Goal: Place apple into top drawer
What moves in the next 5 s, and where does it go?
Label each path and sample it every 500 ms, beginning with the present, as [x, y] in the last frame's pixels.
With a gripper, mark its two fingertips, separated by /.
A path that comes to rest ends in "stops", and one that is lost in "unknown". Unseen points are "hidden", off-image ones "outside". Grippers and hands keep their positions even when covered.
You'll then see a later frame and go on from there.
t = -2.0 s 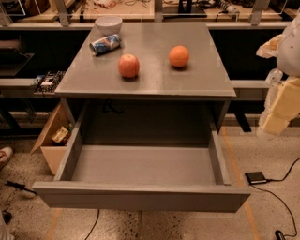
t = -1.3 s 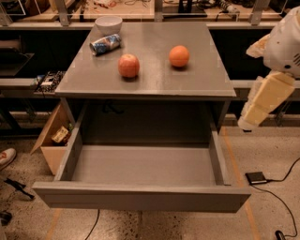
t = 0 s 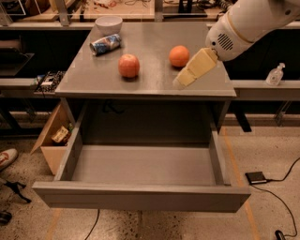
red apple: [129, 66] [129, 66] [129, 66] [129, 66] [129, 66] [129, 66] [129, 66] [123, 69] [122, 72] [137, 77] [159, 84]
robot gripper: [177, 86]/[208, 40] [163, 90]/[194, 46] [138, 92]/[165, 52] [119, 91]/[142, 57] [111, 85]/[131, 55] [105, 79]/[125, 52] [104, 75]/[122, 50] [108, 77]/[118, 59] [112, 80]/[120, 63] [127, 87]/[136, 68] [149, 96]/[157, 75]

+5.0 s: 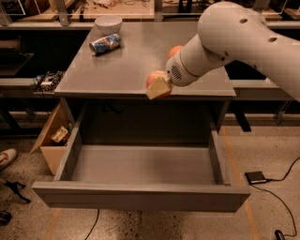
red apple: [159, 84] [165, 92] [170, 101] [172, 116] [171, 129] [163, 137] [155, 142] [152, 142] [152, 142] [154, 141] [158, 156]
robot gripper: [149, 96]/[157, 75] [154, 105]/[163, 83] [157, 113]/[166, 91] [160, 126]/[167, 106] [160, 139]/[165, 122] [153, 147]/[157, 131] [145, 150]/[149, 135] [143, 151]/[147, 136] [142, 151]/[147, 136] [144, 150]/[149, 135] [146, 149]/[156, 128]

